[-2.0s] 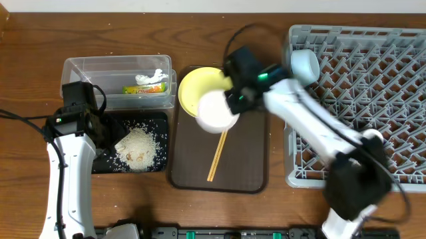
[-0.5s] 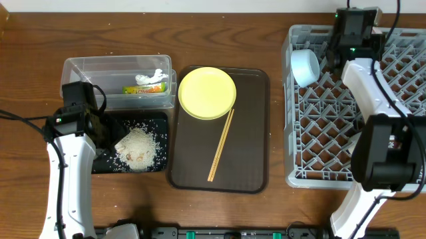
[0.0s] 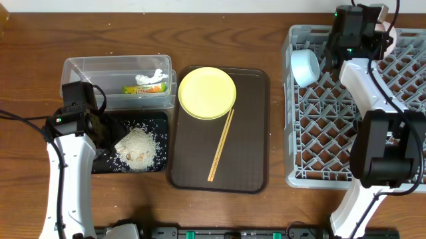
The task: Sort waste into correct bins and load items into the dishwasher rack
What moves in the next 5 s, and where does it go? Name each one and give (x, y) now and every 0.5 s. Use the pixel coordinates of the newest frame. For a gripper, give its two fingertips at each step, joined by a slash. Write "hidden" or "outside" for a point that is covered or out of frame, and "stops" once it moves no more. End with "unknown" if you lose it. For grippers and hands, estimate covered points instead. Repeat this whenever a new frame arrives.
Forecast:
pink bowl: (382, 40) (372, 44) (369, 45) (369, 42) (365, 43) (351, 56) hidden (339, 65) stops
yellow plate: (207, 93) (207, 93) (207, 93) (207, 93) (207, 93) (207, 93) (207, 93) (207, 93) (207, 93) (207, 96) (228, 69)
robot's right gripper: (394, 39)/(394, 39) (381, 42)/(381, 42) (379, 43)/(379, 43) (378, 42)/(378, 42) (374, 45)/(374, 45) (353, 67)/(356, 67) (320, 61)/(344, 63) (242, 73)/(263, 70) (230, 94)/(242, 93) (234, 94)/(234, 94) (254, 67)/(254, 67)

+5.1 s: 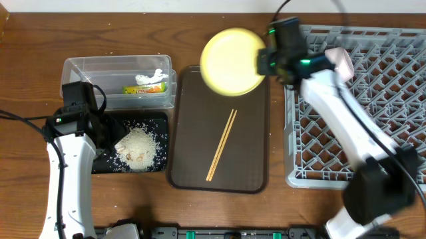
yellow plate: (234, 62) (321, 68) (336, 87) (337, 98) (329, 102) stops
wooden chopstick: (220, 145) (220, 145) (220, 145) (220, 145) (220, 145) (220, 145) (220, 145) (220, 145) (224, 147) (228, 149) (228, 149)
wooden chopstick: (223, 145) (223, 145) (223, 145) (223, 145) (223, 145) (223, 145) (223, 145) (223, 145) (229, 148) (235, 151) (235, 151)
robot's right gripper: (270, 56)/(270, 56) (361, 65)/(361, 65) (379, 76)/(379, 76) (371, 82)/(371, 82) (344, 86)/(362, 84) (316, 59)/(348, 60) (234, 107)/(256, 103) (217, 135)/(237, 134) (220, 141)/(240, 141) (222, 142)/(242, 142) (229, 134)/(250, 134)

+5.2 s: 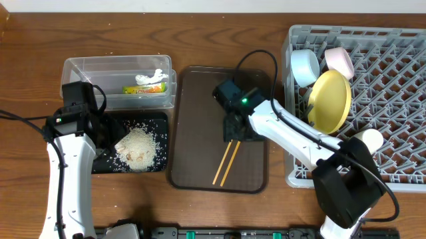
wooden chopstick: (236, 151) (238, 151) (241, 152) (252, 145) (272, 114) (274, 107) (245, 108) (236, 108) (236, 108) (237, 108) (241, 111)
robot's right gripper: (231, 136)/(252, 136) (232, 144)/(250, 144) (240, 145)/(244, 145) (252, 132)/(252, 132) (289, 108)/(289, 108) (305, 111)/(305, 111) (273, 102)/(288, 100) (237, 102)/(252, 100) (235, 109)/(249, 108) (233, 112)/(245, 111) (244, 118)/(247, 118)

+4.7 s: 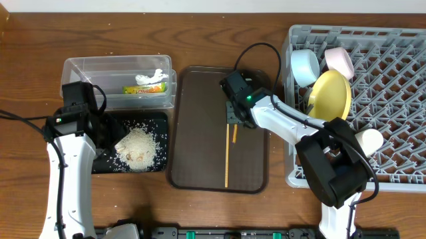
wooden chopstick: (227, 149) (227, 149) (227, 149) (227, 149) (227, 149) (227, 149) (227, 149) (227, 149) (227, 149) (230, 143) (258, 120)
wooden chopstick: (238, 108) (244, 112) (261, 106) (297, 105) (299, 123) (302, 126) stops
robot's right gripper: (237, 114)/(246, 114) (246, 120)/(247, 120) (259, 118)/(259, 118) (302, 115)/(302, 115) (301, 128)/(307, 128) (294, 124)/(309, 125) (267, 104)/(281, 103) (227, 130)/(243, 125) (221, 154)/(234, 151) (228, 151)/(229, 151) (252, 120)/(252, 120)

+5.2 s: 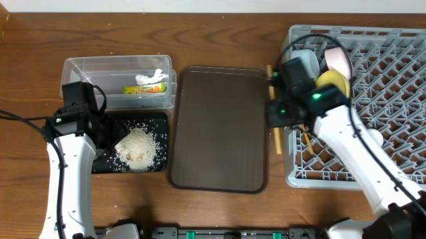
wooden chopstick: (274, 110) (303, 115) (298, 128) stops
robot's left gripper: (102, 148)/(121, 132) (102, 148)/(121, 132) (102, 148)/(121, 132) (111, 139)/(134, 124) (138, 144)/(166, 140) (129, 145)/(160, 142) (122, 153)/(157, 151) stops
robot's right gripper: (276, 115)/(276, 115) (302, 120)/(302, 120) (298, 122)/(309, 121) (283, 103)/(299, 103) (289, 104)/(317, 105) (307, 117)/(345, 119) (314, 138)/(352, 140) (313, 146)/(351, 148) (320, 132)/(359, 135) (322, 130)/(358, 133) (311, 137)/(348, 136)

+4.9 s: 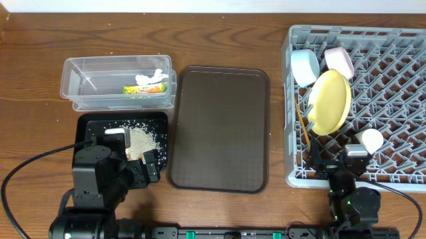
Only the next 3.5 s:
robot's left gripper: (122, 153)/(157, 151) (122, 153)/(157, 151) (122, 153)/(157, 151) (121, 152)/(157, 150) (125, 141)/(158, 140) (121, 136)/(154, 135) stops

